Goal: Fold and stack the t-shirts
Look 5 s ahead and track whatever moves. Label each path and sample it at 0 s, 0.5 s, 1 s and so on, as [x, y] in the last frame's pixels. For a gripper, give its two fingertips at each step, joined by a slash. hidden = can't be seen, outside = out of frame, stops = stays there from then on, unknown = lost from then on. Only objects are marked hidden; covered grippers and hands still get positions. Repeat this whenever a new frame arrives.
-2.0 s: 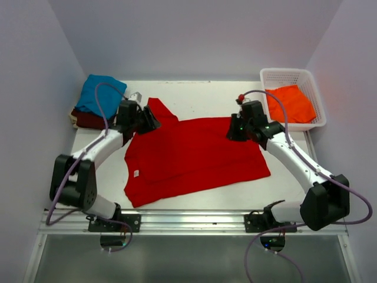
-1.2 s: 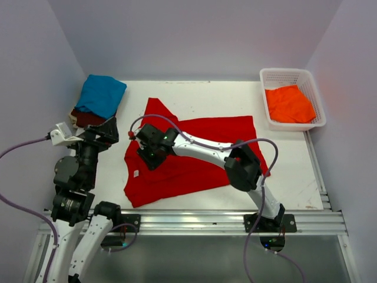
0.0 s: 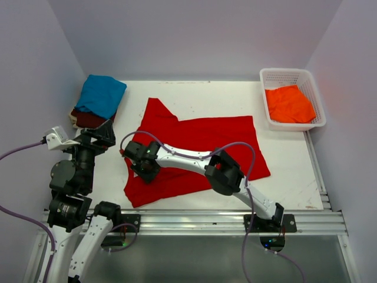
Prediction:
robot's right gripper: [148, 182]/[151, 179] [150, 180]/[150, 180] [151, 176]/[151, 176] [156, 169]/[156, 169] [154, 174]/[155, 173] [154, 174]/[155, 173] [155, 174]/[155, 174] [152, 171]/[153, 169] [153, 170]/[153, 170] [167, 152]/[167, 152] [169, 151]/[169, 151]

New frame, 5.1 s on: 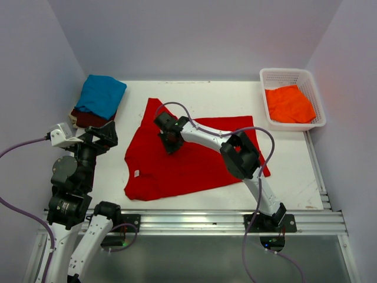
red t-shirt: [188, 154] [188, 154] [188, 154] [188, 154] [188, 154] [188, 154] [188, 154] [188, 154] [188, 154] [187, 150] [184, 144]
robot's left gripper: [92, 129]/[112, 121] [93, 129]/[113, 121] [94, 128]/[114, 120] [97, 128]/[117, 120] [142, 152]/[142, 152] [154, 162]/[154, 162] [152, 111]/[160, 108] [155, 112]/[157, 111] [150, 137]/[150, 137] [150, 137]/[150, 137] [144, 124]/[144, 124]
robot's right gripper: [170, 153]/[170, 153] [174, 149]/[174, 149] [178, 148]/[178, 148] [175, 151]/[187, 147] [199, 142]/[199, 142] [220, 142]/[220, 142] [217, 143]/[220, 143] [221, 146]/[221, 146] [223, 146]/[223, 146] [223, 144]/[223, 144] [225, 140]/[225, 140]

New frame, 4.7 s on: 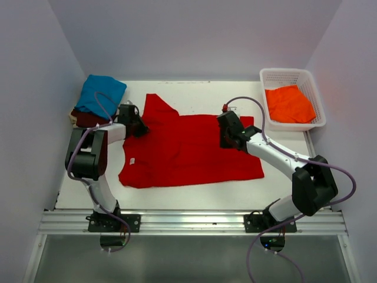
red t-shirt: [186, 147] [182, 142] stops
robot's left gripper: [148, 131]/[148, 131] [144, 123]/[147, 121] [142, 85]/[150, 81] [139, 83]/[152, 83] [142, 89]/[154, 89] [143, 87]/[154, 87] [148, 88]/[148, 88] [143, 88]/[152, 88] [148, 88]/[148, 88] [141, 88]/[154, 87] [147, 88]/[150, 88]

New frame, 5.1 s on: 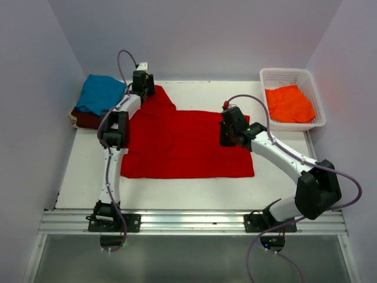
robot's left gripper: [144, 89]/[153, 89] [146, 85]/[157, 85] [148, 86]/[160, 87] [154, 88]/[154, 88] [148, 90]/[148, 90] [141, 82]/[141, 82] [139, 89]/[139, 89] [139, 93]/[139, 93] stops
robot's right gripper: [221, 142]/[221, 142] [221, 144]/[221, 144] [220, 144]/[220, 144] [219, 143]/[219, 143] [222, 140]/[223, 140] [234, 125]/[244, 127] [242, 114]/[249, 116] [242, 117]/[248, 119] [239, 115]/[248, 118] [241, 109]/[250, 112] [243, 114]/[249, 116]

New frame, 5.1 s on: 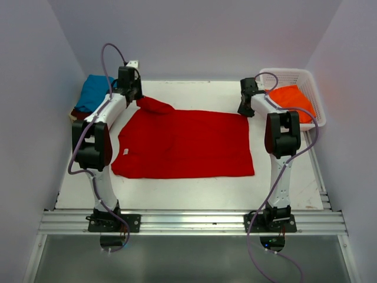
red t-shirt: [183, 142] [183, 142] [183, 144] [183, 152] [183, 154] [183, 154] [184, 151] [183, 150] [183, 154] stops
robot's left gripper: [139, 94]/[139, 94] [137, 93]/[137, 93] [130, 102]/[130, 102] [121, 122]/[121, 122] [120, 138]/[120, 138] [121, 139]/[121, 139] [124, 119]/[124, 119] [120, 117]/[120, 117] [122, 138]/[122, 138] [122, 145]/[123, 145] [110, 135]/[132, 132]
robot's right gripper: [244, 115]/[248, 116] [246, 118]/[246, 118] [252, 116]/[252, 116] [253, 133]/[253, 133] [249, 140]/[249, 140] [248, 136]/[248, 136] [247, 117]/[247, 117] [251, 127]/[251, 127] [251, 135]/[251, 135] [250, 142]/[250, 142] [242, 136]/[251, 138]

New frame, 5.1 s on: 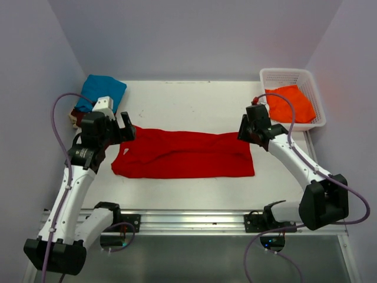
robot's left gripper: [113, 132]/[134, 129] [131, 135]/[149, 131] [104, 120]/[123, 113] [108, 115]/[127, 109] [87, 112]/[102, 103] [87, 115]/[101, 105] [88, 116]/[102, 106] stops
robot's right gripper: [239, 136]/[246, 138] [188, 145]/[194, 144] [160, 155]/[165, 152] [150, 154]/[155, 150] [143, 156]/[149, 152] [143, 167]/[149, 162] [141, 164]/[146, 159] [145, 163]/[146, 162] stops

